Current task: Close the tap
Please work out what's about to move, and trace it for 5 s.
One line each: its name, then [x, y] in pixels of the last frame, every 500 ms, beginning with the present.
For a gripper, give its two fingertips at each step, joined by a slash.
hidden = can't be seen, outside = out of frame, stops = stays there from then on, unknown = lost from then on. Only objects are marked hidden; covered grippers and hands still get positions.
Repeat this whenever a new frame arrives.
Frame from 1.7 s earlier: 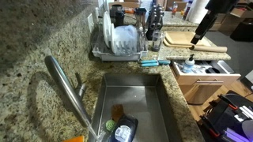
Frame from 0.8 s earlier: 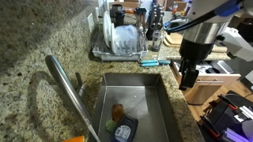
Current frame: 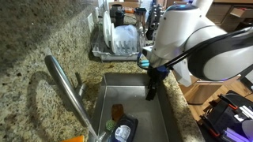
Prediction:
gripper: [150, 84]/[148, 98] [144, 85]/[141, 99] [123, 78]/[118, 91] [118, 72]/[110, 82] [104, 72]/[94, 81] [102, 70]/[92, 78] [99, 69]/[88, 76] [96, 69]/[85, 76] [95, 67]/[83, 74] [95, 68]/[83, 74] [93, 69]/[81, 75]

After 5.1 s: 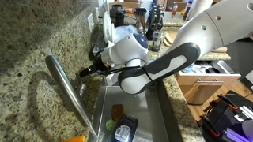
gripper: [93, 69]/[81, 75] [97, 78]/[84, 83] [97, 75]/[84, 80] [96, 72]/[83, 77] [92, 71]/[79, 76] [95, 77]/[81, 81] [91, 82]/[76, 85] [91, 82]/[76, 85] [98, 66]/[84, 69] [97, 66]/[83, 70] [94, 71]/[80, 74]

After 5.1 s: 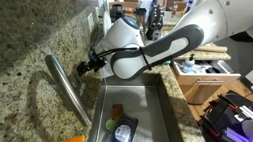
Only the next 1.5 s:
gripper: [94, 71]/[80, 74] [91, 72]/[78, 76] [95, 76]/[80, 77] [95, 77]/[80, 77]

